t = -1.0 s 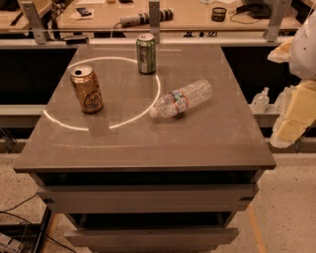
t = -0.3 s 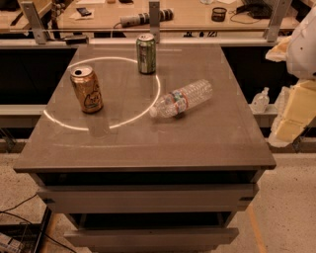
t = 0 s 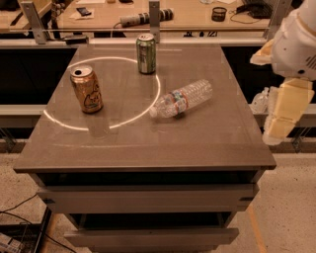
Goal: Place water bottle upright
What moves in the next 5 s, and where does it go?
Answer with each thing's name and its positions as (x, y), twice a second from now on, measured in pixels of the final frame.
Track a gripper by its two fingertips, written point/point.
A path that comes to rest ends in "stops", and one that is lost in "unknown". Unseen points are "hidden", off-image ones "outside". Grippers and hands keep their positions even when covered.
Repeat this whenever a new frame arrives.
robot gripper: (271, 142)/(251, 61) (250, 139)/(219, 68) (226, 135)/(190, 68) (207, 128)/(165, 67) (200, 121)/(157, 66) (198, 116)/(156, 65) (200, 116)/(159, 69) (200, 117)/(162, 74) (197, 118)/(164, 83) (187, 113)/(168, 91) (182, 111)/(167, 90)

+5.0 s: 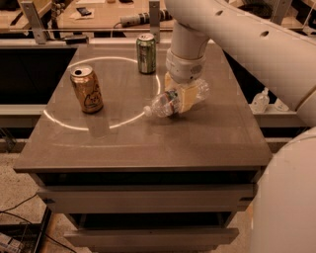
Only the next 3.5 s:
clear plastic water bottle: (178, 99) (176, 88) (174, 77) (172, 74) (172, 77) (174, 83) (173, 89) (172, 89)
robot gripper: (182, 111)/(167, 90) (181, 100)/(168, 78) (177, 91)/(168, 68) (172, 89)/(167, 66) (170, 92)/(168, 69) (168, 98)/(169, 74) (164, 103)/(168, 80) (162, 100)/(169, 79)

